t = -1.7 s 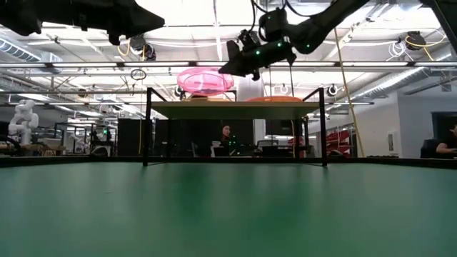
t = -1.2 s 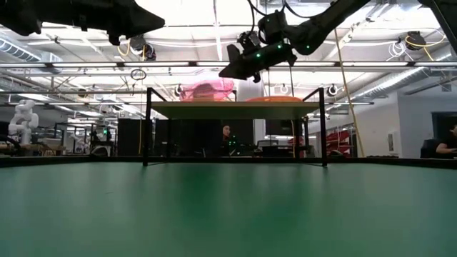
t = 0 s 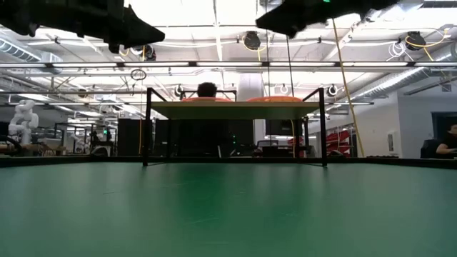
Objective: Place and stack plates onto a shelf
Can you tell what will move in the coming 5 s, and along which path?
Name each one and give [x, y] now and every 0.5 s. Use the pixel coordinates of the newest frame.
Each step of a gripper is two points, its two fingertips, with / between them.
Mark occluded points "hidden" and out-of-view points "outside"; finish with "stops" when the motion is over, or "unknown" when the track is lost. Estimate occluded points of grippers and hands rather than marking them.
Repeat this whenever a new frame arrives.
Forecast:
robot's left gripper: [165, 36]/[166, 34] [168, 31]/[168, 29] [148, 59]/[147, 56] [77, 111]/[74, 105] outside outside outside outside outside outside outside
robot's right gripper: [258, 20]/[257, 23] [313, 3]/[312, 7] [318, 2]/[316, 7] stops

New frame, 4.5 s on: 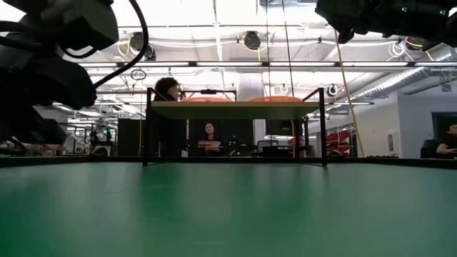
robot's left gripper: outside outside outside outside outside outside outside outside outside [148, 102]/[148, 102] [196, 73]/[196, 73]

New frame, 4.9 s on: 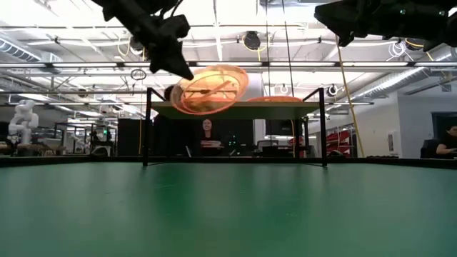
orange translucent plate: [209, 90] [212, 75] [202, 86] [202, 91] [203, 92] [204, 96] stops
robot's left gripper: [192, 79]/[192, 79] [191, 67]/[191, 67] [186, 75]/[187, 75] [187, 78]/[188, 77] [187, 78]/[188, 77] [185, 75]/[190, 73] [174, 17]/[177, 13] outside [142, 13]/[142, 13] outside [103, 10]/[103, 10]
robot's right gripper: [318, 8]/[315, 13] [317, 9]/[315, 14] [317, 9]/[315, 14] [316, 12]/[314, 16] [316, 12]/[314, 16] [316, 12]/[314, 16] [316, 15]/[314, 20] [335, 12]/[333, 16] [350, 13]/[348, 17] [362, 9]/[360, 13] [360, 16]/[358, 20]

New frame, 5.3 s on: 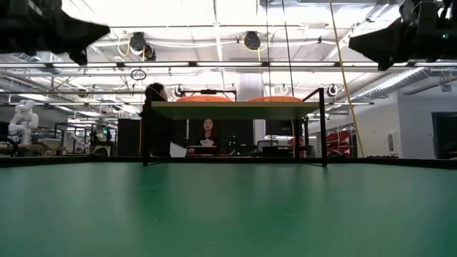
robot's left gripper: [109, 27]/[109, 27] [112, 42]/[112, 42] [113, 55]/[113, 55] [113, 56]/[113, 56] [113, 64]/[113, 64] stops
robot's right gripper: [353, 39]/[351, 43] [349, 55]/[347, 59] [348, 62]/[346, 65] stops

